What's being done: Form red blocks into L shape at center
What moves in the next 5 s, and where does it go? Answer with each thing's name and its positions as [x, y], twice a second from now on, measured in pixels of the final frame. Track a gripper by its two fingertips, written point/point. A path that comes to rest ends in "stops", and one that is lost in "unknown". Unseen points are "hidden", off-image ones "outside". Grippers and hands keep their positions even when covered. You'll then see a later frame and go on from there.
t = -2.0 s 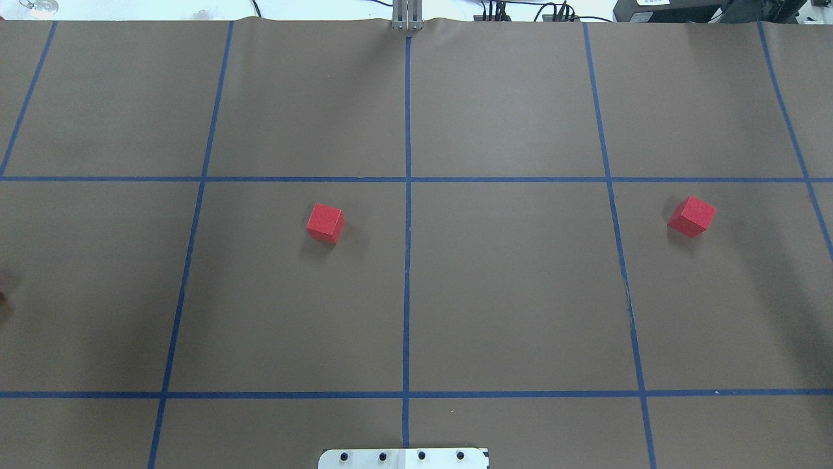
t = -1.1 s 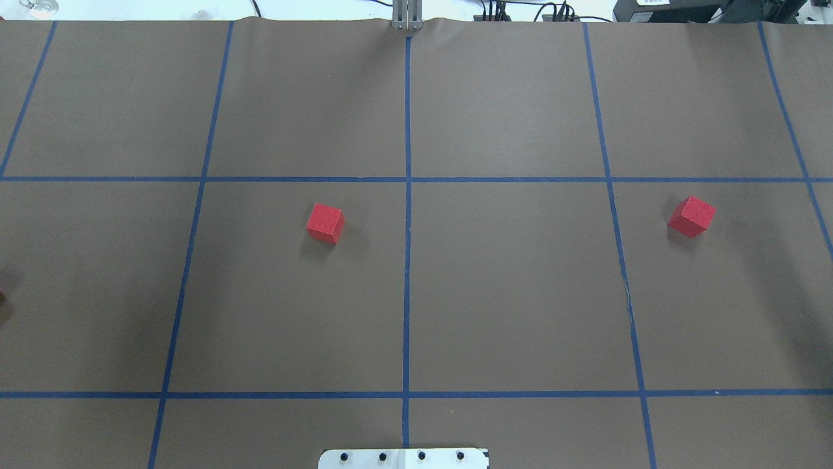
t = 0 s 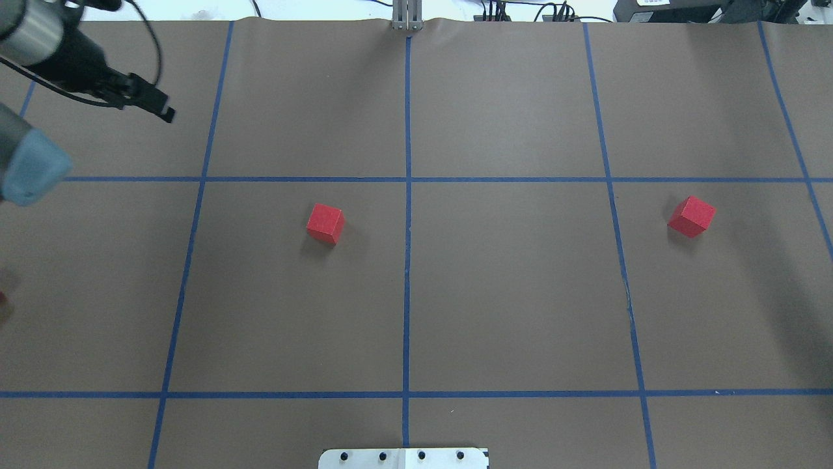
red cube: [325, 223] [325, 223] [325, 223] [325, 223] [324, 223] [357, 207] [391, 191] [401, 190] [411, 201] stops
robot's left gripper: [214, 135]/[260, 147] [289, 180]/[335, 192] [307, 206]/[350, 220] [306, 211]/[348, 224] [315, 216]/[339, 223] [341, 206]/[367, 211] [379, 186]/[405, 189] [388, 186]/[414, 187] [399, 199]/[425, 198] [396, 198]/[426, 197] [384, 179]/[430, 176]

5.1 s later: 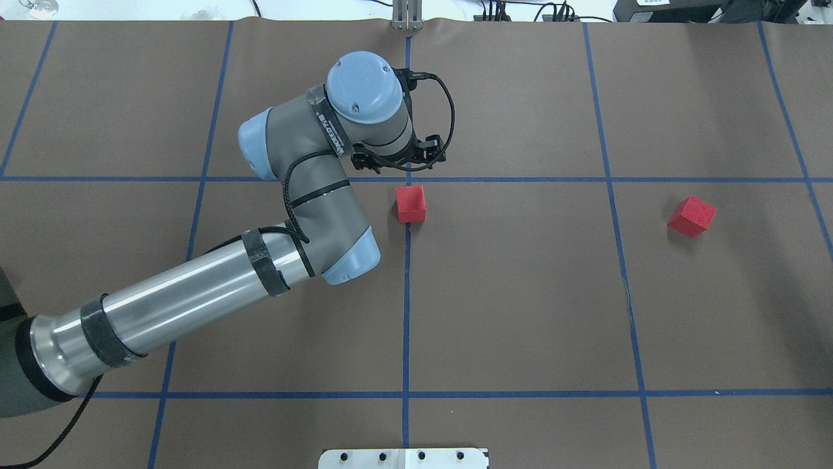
red cube: [691, 216] [691, 216] [691, 216] [691, 216] [691, 216] [691, 216] [691, 216] [690, 216] [667, 212] [601, 209] [504, 219]
robot's left gripper: [381, 167]/[428, 164] [349, 126]/[397, 118] [297, 119]/[345, 114] [288, 116]/[335, 111] [286, 112]/[333, 107] [285, 111]/[333, 106] [286, 112]/[333, 107] [285, 111]/[332, 106] [274, 102]/[321, 95] [177, 93]/[225, 89] [71, 88]/[119, 89]
robot's right gripper: outside [761, 200]/[800, 183] [709, 201]/[749, 184] [699, 192]/[746, 198] [668, 193]/[714, 208] [673, 204]/[719, 219] [673, 205]/[718, 220] [671, 204]/[711, 217] [666, 198]/[692, 207] [584, 197]/[611, 202] [482, 207]/[511, 208]

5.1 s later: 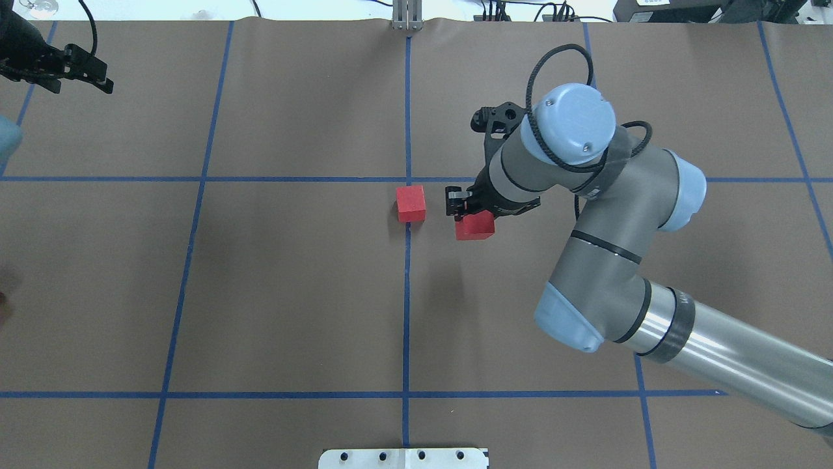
red cube: [475, 221] [443, 231] [421, 236] [416, 231] stops
robot's left gripper: [62, 88]/[110, 89] [51, 85]/[100, 86] [50, 86]/[99, 87] [49, 88]/[98, 88] [49, 88]/[98, 89] [49, 89]/[98, 89] [49, 89]/[98, 90] [49, 91]/[97, 91] [49, 91]/[97, 91] [39, 103]/[86, 103] outside/[18, 175]
robot's right gripper: [459, 216]/[488, 215] [416, 230]/[445, 227] [403, 232]/[431, 228] [398, 226]/[426, 223] [401, 225]/[428, 221] [402, 223]/[429, 221] [402, 223]/[429, 221] [403, 220]/[432, 218] [394, 219]/[439, 216] [390, 202]/[439, 200] [426, 160]/[478, 163]

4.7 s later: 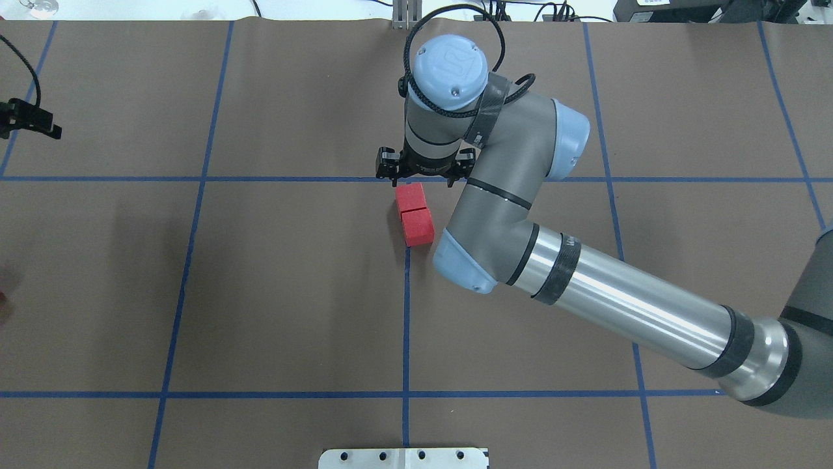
red cube: hidden hidden hidden hidden hidden hidden hidden [0, 287] [29, 229] [106, 177] [174, 155]
robot's left gripper: [10, 133]/[58, 134] outside outside outside outside outside outside outside [17, 231]/[45, 229] [83, 171]/[109, 155] [202, 181]/[220, 158]
robot's right gripper: [398, 182]/[448, 182] [461, 149]/[514, 151] [494, 147]/[546, 148] [500, 150]/[552, 151] [500, 152]/[552, 153] [503, 154]/[555, 155] [503, 155]/[555, 156] [503, 154]/[555, 155] [511, 151]/[563, 150] [516, 155]/[568, 151] [531, 162]/[580, 155]

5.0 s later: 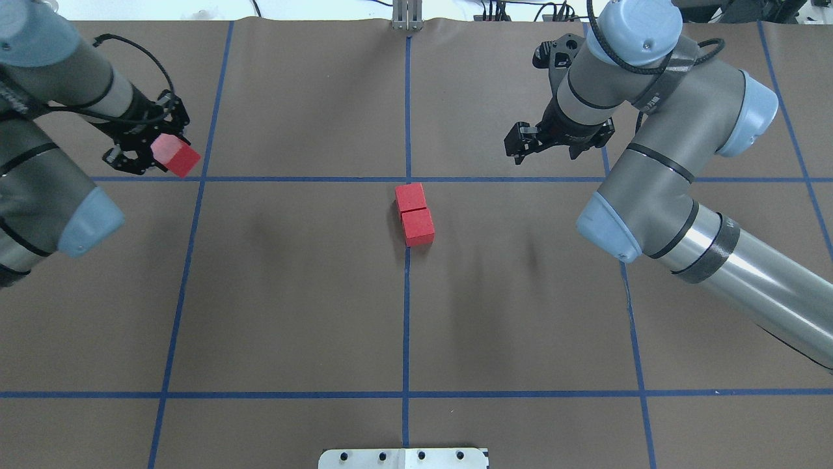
red cube: [176, 155] [293, 212] [349, 205] hidden hidden hidden hidden hidden hidden hidden hidden
robot's left gripper: [205, 182]/[222, 159] [287, 230]/[297, 205] [347, 215]/[349, 190] [354, 212]/[350, 188] [368, 208]/[361, 184] [378, 212]/[371, 188] [382, 215]/[376, 192] [383, 216]/[377, 193] [384, 219]/[379, 196] stops
robot's right gripper: [532, 162]/[581, 155] [560, 170]/[607, 162] [567, 174]/[615, 166] [566, 173]/[613, 165] stops

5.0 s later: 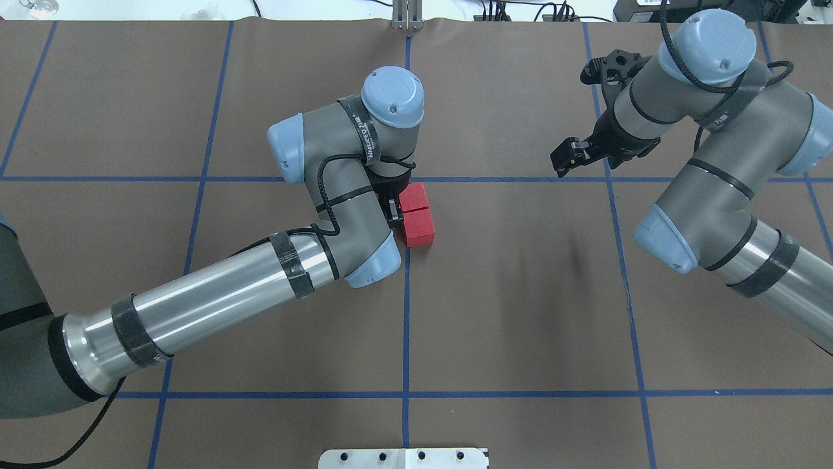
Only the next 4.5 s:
robot's left gripper: [387, 222]/[381, 199] [386, 222]/[381, 199] [387, 222]/[382, 199] [389, 225]/[381, 193] [386, 230]/[376, 190] [359, 238]/[349, 198] [304, 215]/[308, 175] [216, 140]/[249, 108] [132, 81]/[182, 66] [2, 53]/[61, 52]
robot's right gripper: [560, 172]/[608, 164] [558, 170]/[606, 163] [558, 170]/[605, 162] [558, 170]/[605, 162] [558, 170]/[606, 162] [558, 171]/[606, 163] [570, 161]/[619, 154] [650, 125]/[701, 124] [790, 104]/outside outside

